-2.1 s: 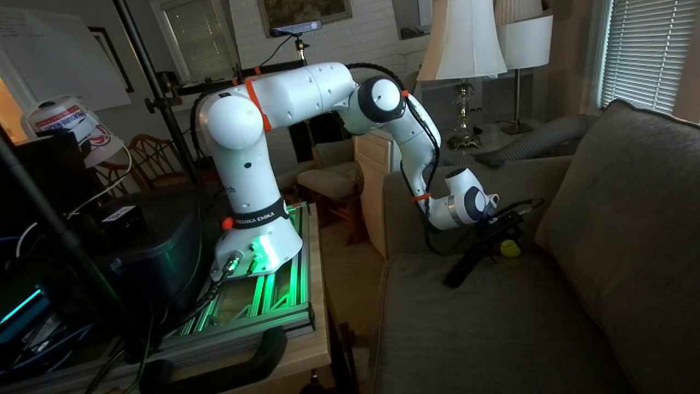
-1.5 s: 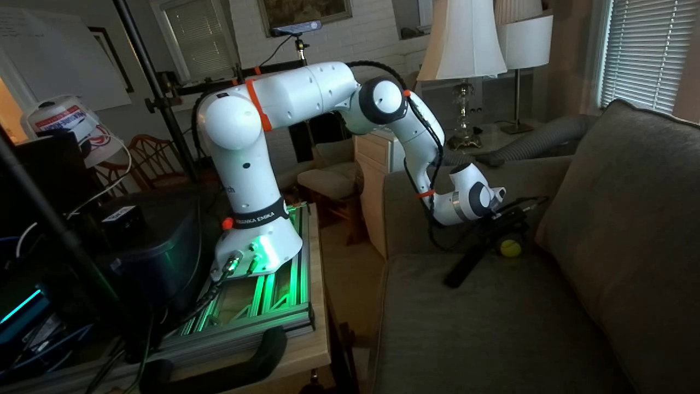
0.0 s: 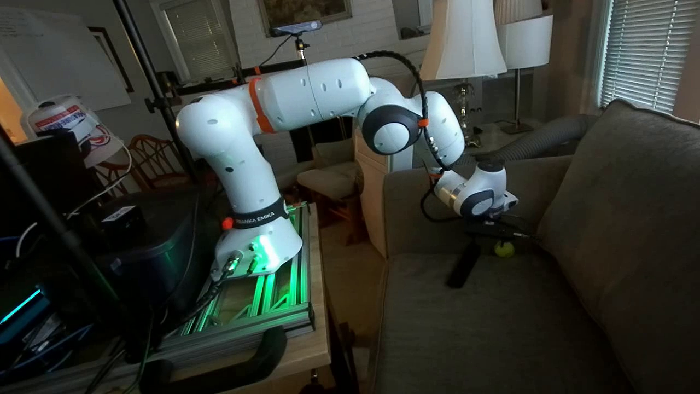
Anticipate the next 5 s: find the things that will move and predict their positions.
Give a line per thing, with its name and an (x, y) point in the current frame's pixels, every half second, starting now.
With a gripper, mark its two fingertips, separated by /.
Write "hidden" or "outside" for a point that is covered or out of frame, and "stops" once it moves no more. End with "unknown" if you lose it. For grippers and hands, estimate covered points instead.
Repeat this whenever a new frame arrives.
gripper: (501, 246)/(475, 243) (474, 229)/(450, 222) (481, 225)/(454, 221) (497, 236)/(470, 241) (521, 242)/(498, 255) (528, 247)/(506, 261) (521, 243)/(498, 255) (515, 250)/(490, 259) (518, 252)/(493, 261) (514, 247)/(489, 255) (509, 245)/(484, 251)

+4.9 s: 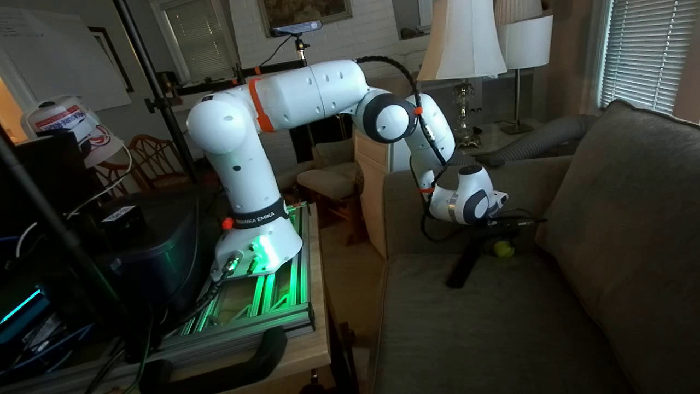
gripper: (510, 245)/(485, 251) (499, 245)/(474, 246) (475, 241)/(451, 239) (476, 234)/(452, 234) (497, 242)/(472, 248) (507, 252)/(483, 262) (515, 250)/(492, 262) (509, 246)/(484, 255) (508, 248)/(483, 255) stops

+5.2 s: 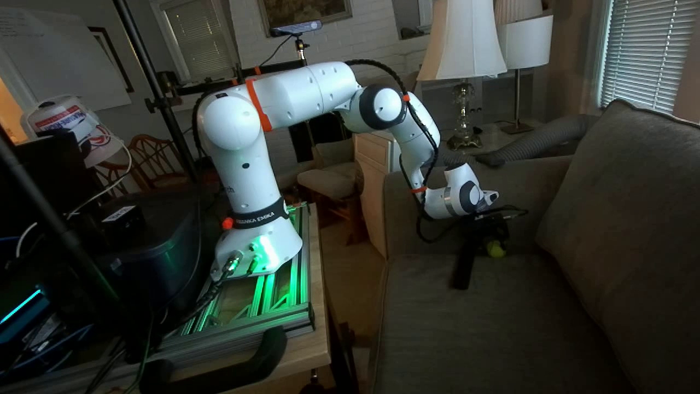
yellow tennis ball: (495, 250) (504, 243) (513, 236) (518, 218) (520, 201) (524, 189) (532, 181) (559, 165) (623, 135) (674, 112) hidden
gripper: (503, 248)/(487, 252) (507, 247)/(491, 251) (523, 233)/(506, 239) (529, 219)/(512, 226) (528, 196)/(514, 203) (533, 184)/(520, 191) (544, 172)/(531, 180) (562, 163)/(552, 172) (623, 116)/(624, 126) (692, 106)/outside outside

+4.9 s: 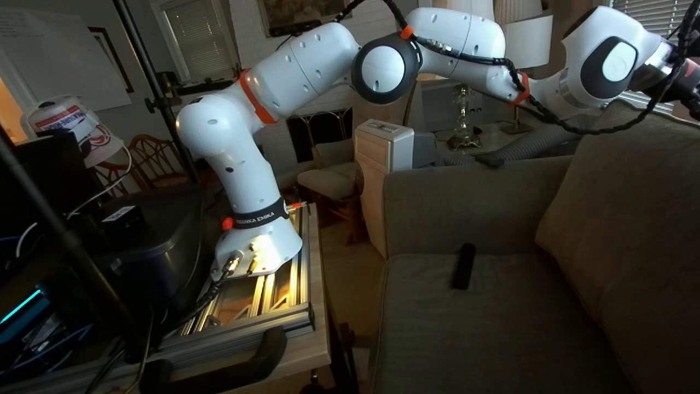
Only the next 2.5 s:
gripper: outside outside outside outside outside (692, 127)/(698, 147)

